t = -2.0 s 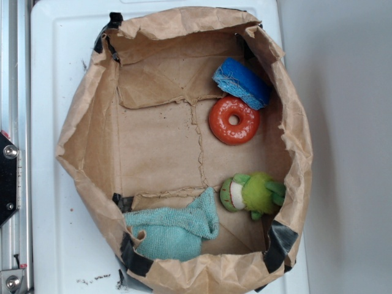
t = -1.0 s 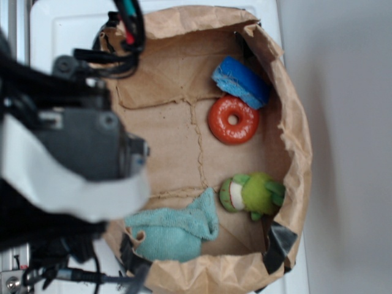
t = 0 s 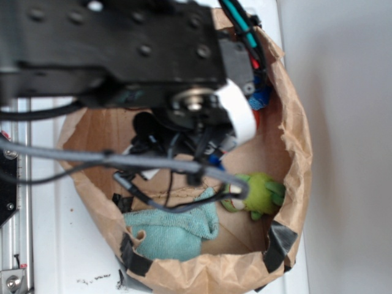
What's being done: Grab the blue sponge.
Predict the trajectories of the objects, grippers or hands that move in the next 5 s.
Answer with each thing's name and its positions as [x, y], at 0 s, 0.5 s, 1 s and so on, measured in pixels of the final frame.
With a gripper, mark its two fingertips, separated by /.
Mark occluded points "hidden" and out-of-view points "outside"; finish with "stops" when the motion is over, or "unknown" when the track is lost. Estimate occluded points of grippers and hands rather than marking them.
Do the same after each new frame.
blue sponge: [241, 83] hidden hidden [236, 92] [236, 95] [237, 96] [238, 94] [238, 94] [238, 94] [238, 94] hidden
black robot gripper: [178, 138]/[221, 92] [195, 124]/[237, 81] [195, 110]/[236, 69] [169, 93]/[210, 55] [220, 91]/[256, 52] [251, 93]/[285, 53] [233, 100]/[271, 60] [206, 111]/[248, 67] [190, 119]/[233, 73] [191, 121]/[234, 75] [197, 130]/[239, 84]

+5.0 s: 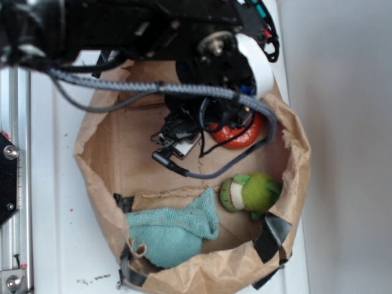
red toy donut: [235, 124] [234, 126] [233, 130] [233, 131] [232, 131] [232, 131] [232, 131] [232, 131] [233, 131] [235, 132] [236, 133]
black robot gripper: [197, 130]/[239, 84] [206, 134]/[247, 89] [216, 138]/[257, 95] [216, 133]/[256, 89] [201, 136]/[243, 92] [182, 141]/[224, 95] [162, 146]/[205, 98] [189, 132]/[229, 87] [200, 126]/[237, 81] [210, 119]/[240, 77] [218, 111]/[236, 80]

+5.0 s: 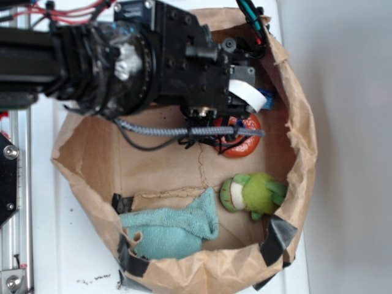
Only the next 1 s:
blue sponge: [242, 98] [233, 115] [230, 108]
red toy donut: [236, 133] [228, 153] [227, 154]
black robot gripper: [218, 111]/[236, 80] [213, 125]/[229, 97] [208, 119]/[225, 89]

